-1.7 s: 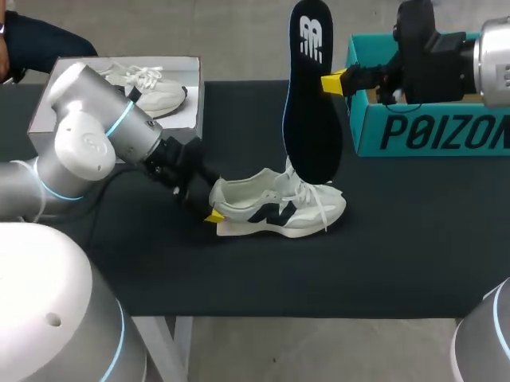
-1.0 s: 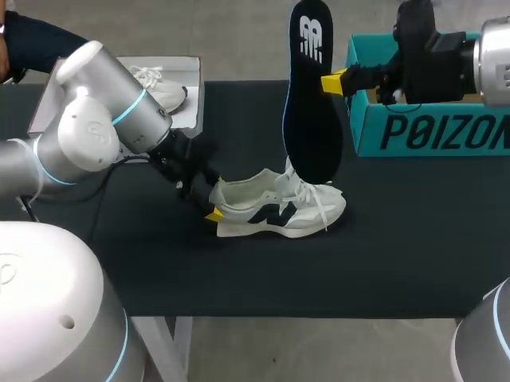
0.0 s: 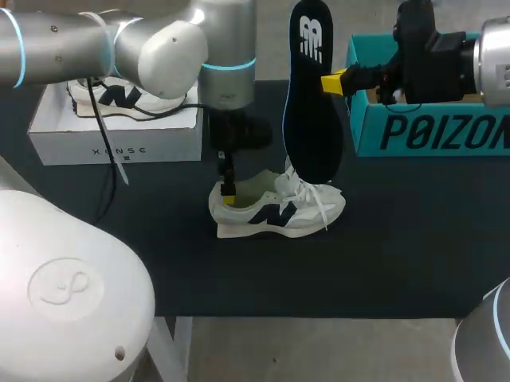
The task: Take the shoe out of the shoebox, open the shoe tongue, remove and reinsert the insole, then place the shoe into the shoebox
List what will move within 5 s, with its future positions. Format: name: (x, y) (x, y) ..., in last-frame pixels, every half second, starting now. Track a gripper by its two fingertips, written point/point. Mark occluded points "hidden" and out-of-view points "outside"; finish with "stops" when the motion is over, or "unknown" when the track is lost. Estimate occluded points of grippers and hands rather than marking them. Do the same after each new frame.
left gripper: (229, 204)/(229, 179) (226, 207)/(227, 181) (223, 210)/(224, 183) (223, 209)/(225, 184) (223, 209)/(225, 184) (223, 209)/(225, 184) (226, 203)/(228, 178) (239, 198)/(239, 171) (249, 197)/(249, 169) (258, 197)/(257, 169) (261, 197)/(260, 169)

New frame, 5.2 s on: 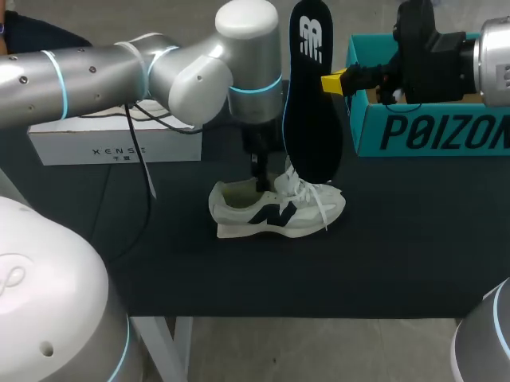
white sneaker: (277, 204) (277, 204) (277, 204) (277, 204) (276, 201) (268, 193) (270, 180) (266, 167) (275, 170) (284, 171) (288, 176)
left gripper: (264, 199)/(262, 171) (261, 194)/(260, 167) (262, 195)/(261, 169) (266, 198)/(265, 180) (266, 191)/(266, 185) (258, 182)/(259, 178) (259, 161)/(261, 157) (257, 139)/(260, 137) (267, 140)/(271, 138) (274, 138)/(278, 135) (282, 143)/(287, 139)

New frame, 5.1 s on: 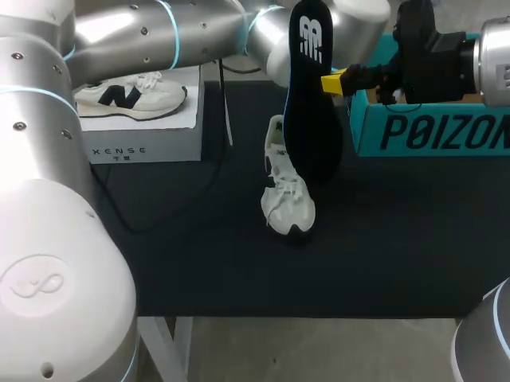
left gripper: (284, 145)/(288, 140) (286, 147)/(301, 135) (284, 145)/(299, 128) (282, 144)/(297, 121) (280, 142)/(296, 114) (269, 135)/(284, 108) (265, 138)/(275, 107) (265, 138)/(275, 107) (268, 133)/(277, 100) (266, 129)/(272, 94) (256, 125)/(261, 88)

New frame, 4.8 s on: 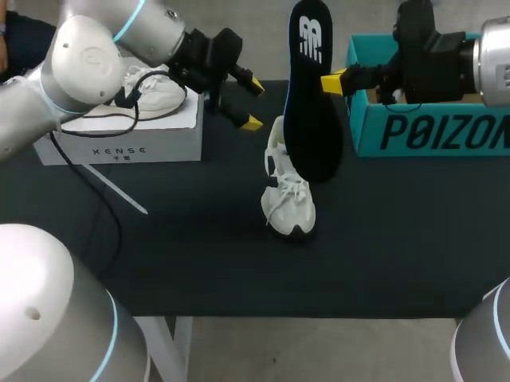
left gripper: (260, 127)/(264, 92) (249, 121)/(257, 82) (239, 115)/(250, 72) (243, 106)/(246, 80) (241, 97)/(242, 88) (230, 86)/(238, 97) (210, 80)/(228, 108) (204, 77)/(222, 113) (211, 73)/(223, 113) (219, 67)/(226, 109) (220, 64)/(226, 107)

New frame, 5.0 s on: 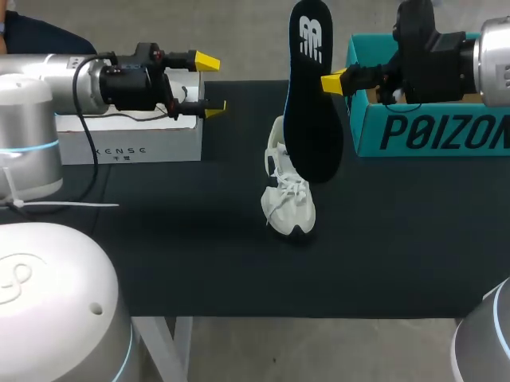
black and blue insole: (312, 95) (314, 76) (312, 65) (307, 59) (302, 53) (296, 56) (286, 66) (275, 79) (255, 98) (233, 113) (237, 115)
right gripper: (322, 84)/(323, 80) (324, 65)/(326, 61) (322, 56)/(323, 51) (318, 53)/(318, 47) (313, 49)/(312, 42) (307, 54)/(306, 47) (298, 66)/(297, 60) (287, 82)/(286, 76) (265, 103)/(265, 98) (243, 119)/(243, 113) (246, 120)/(246, 115)

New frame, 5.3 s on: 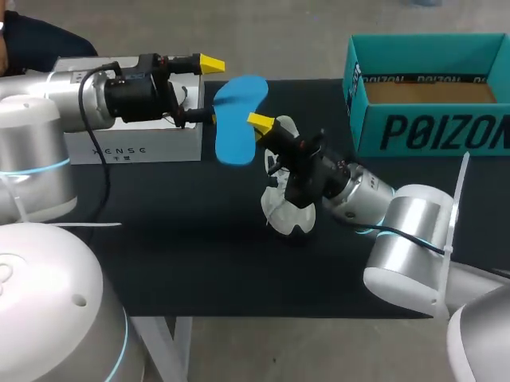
black and blue insole: (238, 118) (240, 115) (240, 114) (241, 118) (243, 121) (245, 120) (249, 123) (258, 126) (266, 126) (274, 127) (280, 127)
left gripper: (225, 67)/(232, 111) (229, 83)/(229, 99) (229, 92)/(229, 96) (230, 92)/(230, 97) (232, 93)/(232, 98) (234, 92)/(234, 97) (239, 94)/(239, 99) (246, 96)/(246, 101) (254, 97)/(254, 102) (262, 98)/(262, 103) (268, 99)/(268, 103)
right gripper: (248, 123)/(248, 117) (249, 126)/(249, 120) (249, 123)/(249, 117) (255, 126)/(270, 102) (263, 127)/(287, 88) (279, 121)/(293, 74) (293, 113)/(295, 67) (302, 105)/(288, 55) (315, 99)/(289, 57) (328, 92)/(291, 58) (338, 87)/(292, 60)

